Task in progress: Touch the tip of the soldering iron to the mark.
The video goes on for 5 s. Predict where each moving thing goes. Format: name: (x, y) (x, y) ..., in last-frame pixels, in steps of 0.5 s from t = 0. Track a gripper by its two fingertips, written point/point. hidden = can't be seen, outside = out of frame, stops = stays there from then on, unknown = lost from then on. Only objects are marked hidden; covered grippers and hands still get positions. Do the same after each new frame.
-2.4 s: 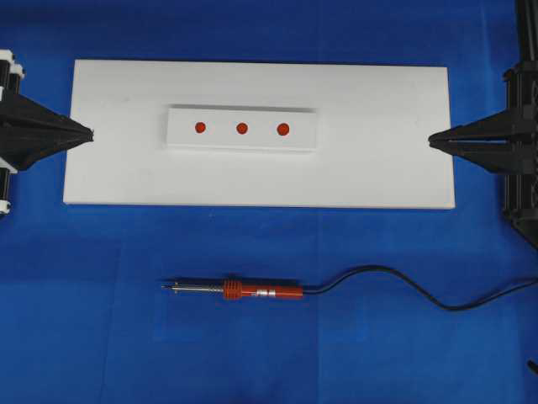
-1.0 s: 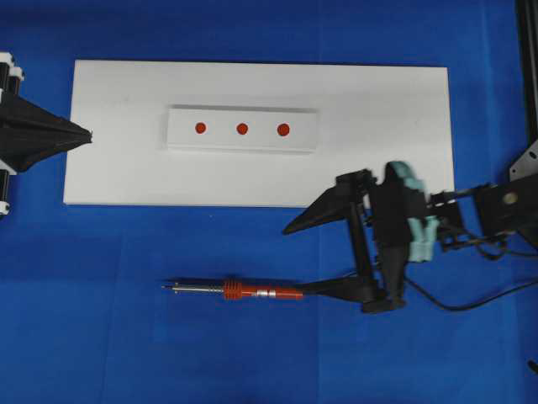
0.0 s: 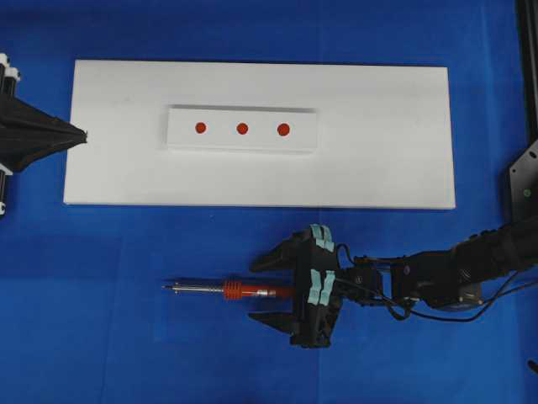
red-handled soldering iron: (234, 290) (234, 287) (230, 288) (236, 286) (237, 251) (240, 147) (246, 89) (254, 102) (266, 102) stops
robot's right gripper: (252, 318)/(259, 271) (256, 294)/(257, 288) (254, 294)/(254, 287) (264, 292)/(264, 284) (263, 257)/(263, 249) (265, 158)/(266, 150) (270, 98)/(271, 90) (279, 108)/(280, 100) (290, 106)/(291, 99) stops

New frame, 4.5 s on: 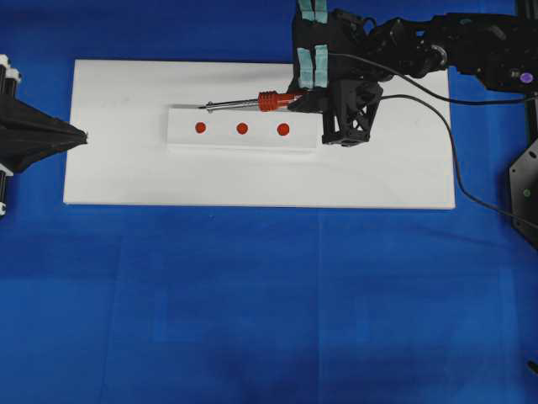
red-handled soldering iron: (269, 102) (269, 103) (269, 105) (269, 106) (266, 118) (266, 119) (266, 120) (266, 120) (266, 114) (265, 90) (278, 88)
robot's right gripper: (293, 106)/(293, 99) (293, 106)/(293, 99) (293, 106)/(293, 99) (292, 112)/(293, 105) (288, 123)/(288, 116) (287, 125)/(288, 118) (287, 125)/(287, 118) (287, 125)/(288, 118) (288, 121)/(289, 114) (290, 94)/(290, 86) (305, 95)/(305, 87)

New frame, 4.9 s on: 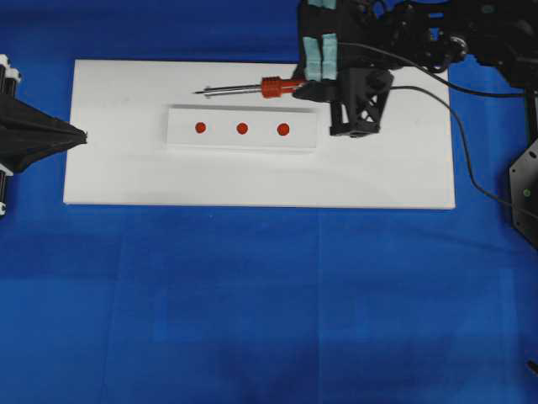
red-handled soldering iron: (272, 88) (310, 93) (326, 96) (326, 96) (322, 104) (316, 117) (311, 121) stops
robot's right gripper: (298, 93)/(298, 86) (345, 101)/(346, 94) (352, 105)/(353, 97) (352, 104)/(353, 97) (351, 105)/(352, 98) (338, 125)/(339, 119) (332, 131)/(333, 124) stops

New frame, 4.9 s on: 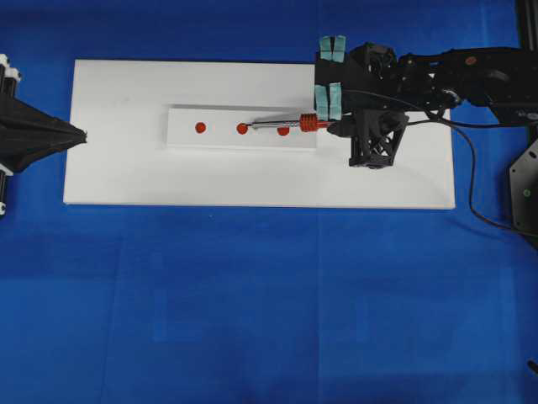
red-handled soldering iron: (310, 123) (314, 98) (320, 95) (363, 102) (375, 103) (369, 109) (357, 120) (356, 123) stops
robot's right gripper: (332, 130)/(333, 124) (339, 105)/(339, 98) (340, 104)/(341, 96) (389, 111)/(390, 103) (401, 113)/(402, 106) (393, 118)/(394, 111) (381, 129)/(381, 122) (377, 134)/(378, 127) stops

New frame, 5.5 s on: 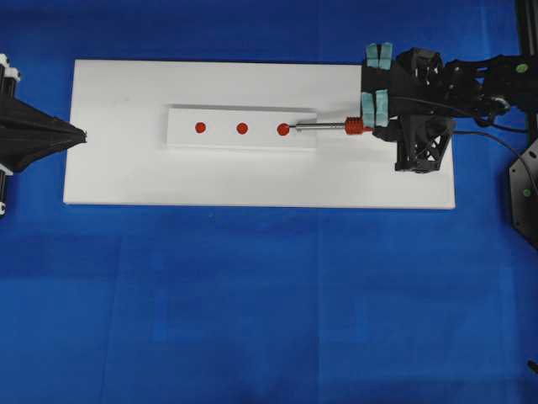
red-handled soldering iron: (355, 125) (357, 144) (359, 162) (361, 180) (346, 258) (296, 265) (246, 271) (237, 272) (239, 293) (241, 292) (243, 291)
robot's right gripper: (378, 135)/(379, 128) (388, 111)/(389, 103) (388, 112)/(389, 105) (388, 191)/(389, 183) (382, 263)/(383, 255) (355, 271)/(356, 263) (281, 272)/(282, 264) (269, 270)/(270, 262) (263, 296)/(264, 289) (264, 298)/(265, 282) (261, 313)/(266, 261)

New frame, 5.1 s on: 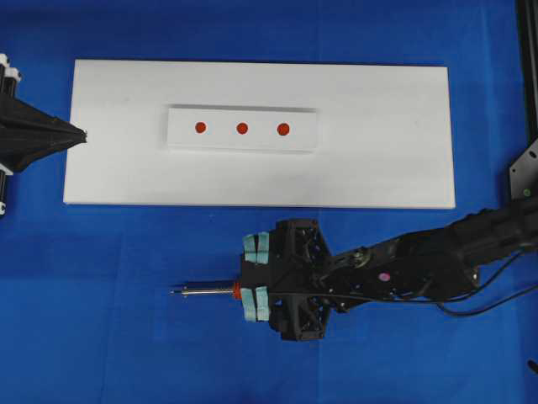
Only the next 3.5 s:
robot's right gripper: (262, 310)/(267, 257) (273, 305)/(280, 246) (264, 207)/(278, 153) (292, 147)/(309, 94) (404, 135)/(421, 79) (447, 159)/(456, 108) (447, 161)/(455, 111) (447, 163)/(455, 113)

